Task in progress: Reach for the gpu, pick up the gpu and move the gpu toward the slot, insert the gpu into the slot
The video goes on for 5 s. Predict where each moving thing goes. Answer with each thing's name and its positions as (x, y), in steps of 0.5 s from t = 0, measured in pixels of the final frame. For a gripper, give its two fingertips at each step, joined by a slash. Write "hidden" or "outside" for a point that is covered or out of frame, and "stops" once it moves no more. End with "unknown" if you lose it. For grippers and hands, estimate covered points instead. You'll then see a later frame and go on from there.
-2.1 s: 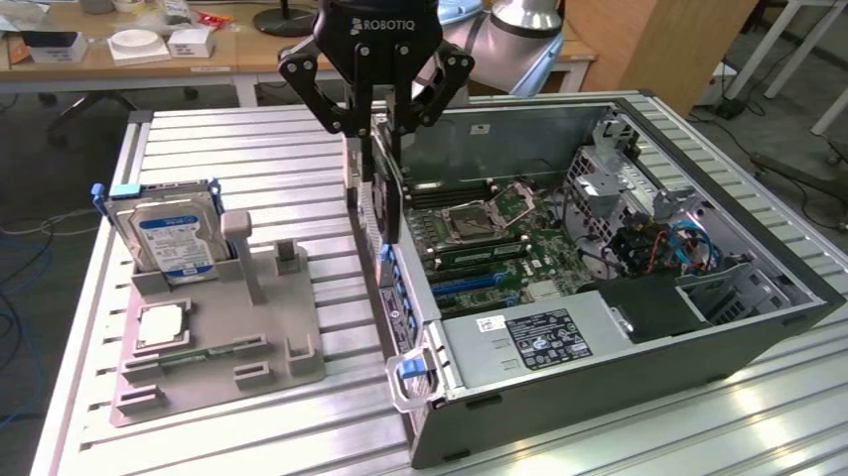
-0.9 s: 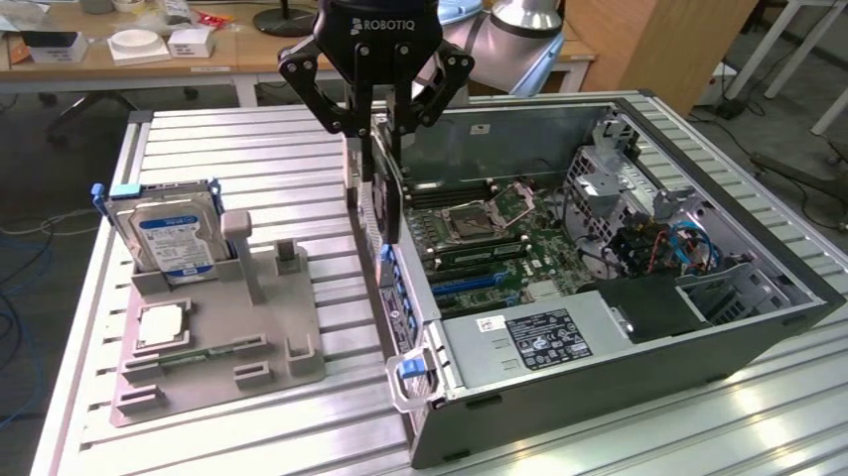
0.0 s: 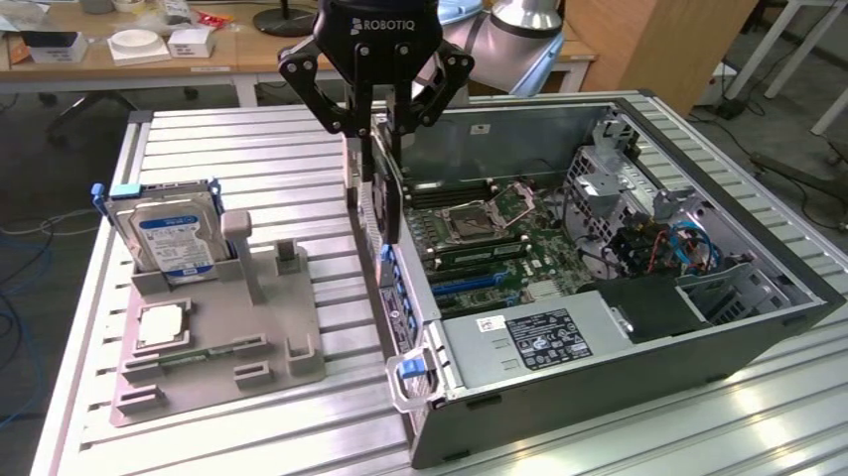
graphics card: (386, 177) (386, 177) (386, 177) (390, 177) (400, 176) (410, 175) (419, 175) (428, 174) (437, 173) (446, 172) (453, 171)
gripper: (388, 179)/(368, 181) (388, 179)/(368, 181) (388, 179)/(368, 181) (391, 178)/(372, 180) (403, 177)/(383, 179) (413, 176)/(394, 178) (423, 175)/(404, 177) (432, 175)/(413, 177) (440, 174)/(422, 176) (450, 173)/(432, 175) (458, 172)/(440, 174)

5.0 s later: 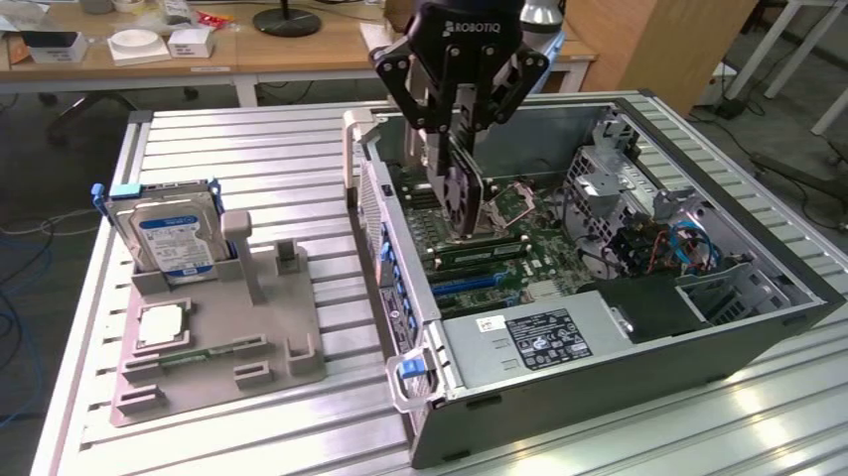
graphics card: (453, 171) (461, 170) (467, 169) (472, 169) (478, 167) (485, 165) (493, 162) (503, 160) (513, 157) (521, 156) (530, 155)
gripper: (458, 172)/(440, 174) (465, 172)/(448, 174) (472, 171)/(455, 173) (476, 171)/(459, 173) (484, 171)/(467, 172) (490, 170)/(473, 172) (500, 169)/(483, 171) (513, 165)/(496, 167) (517, 158)/(501, 160) (523, 156)/(507, 158) (535, 156)/(519, 158)

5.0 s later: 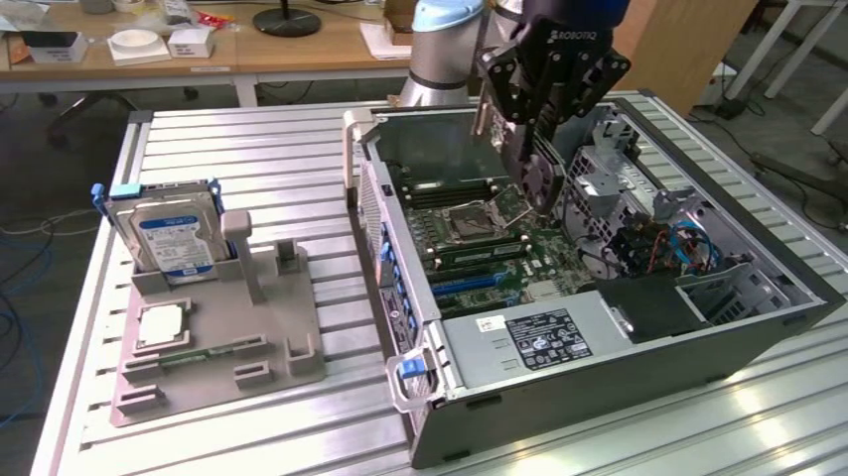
graphics card: (530, 155) (539, 153) (549, 151) (554, 150) (560, 149) stops
gripper: (535, 156)/(519, 158) (549, 156)/(534, 157) (559, 156)/(545, 157) (567, 156)/(552, 157) (575, 156)/(561, 157) stops

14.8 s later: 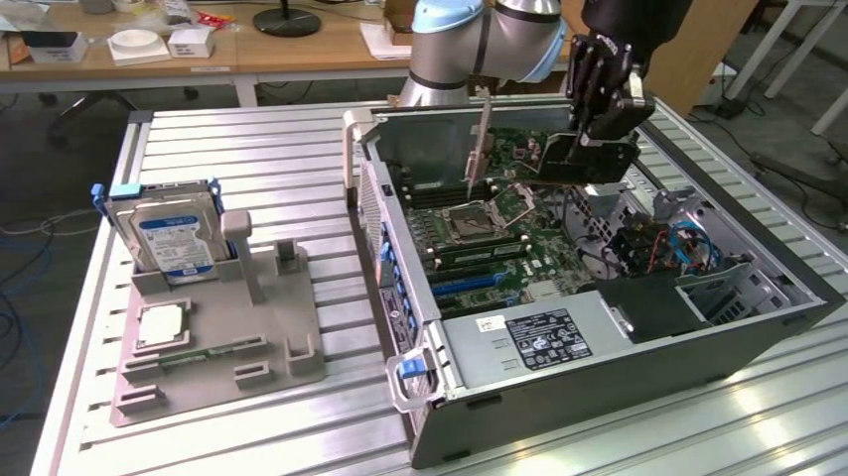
graphics card: (553, 156) (550, 163) (548, 169) (545, 176) (543, 182) (540, 185) (538, 188) (535, 190) (527, 195) (520, 199) (515, 204)
gripper: (571, 153)/(576, 163) (570, 155)/(575, 165) (567, 162)/(573, 172) (564, 168)/(570, 178) (560, 174)/(567, 184) (559, 176)/(566, 186) (555, 181)/(562, 191) (554, 183)/(560, 193) (544, 187)/(550, 198) (538, 192)/(544, 202) (535, 198)/(541, 208)

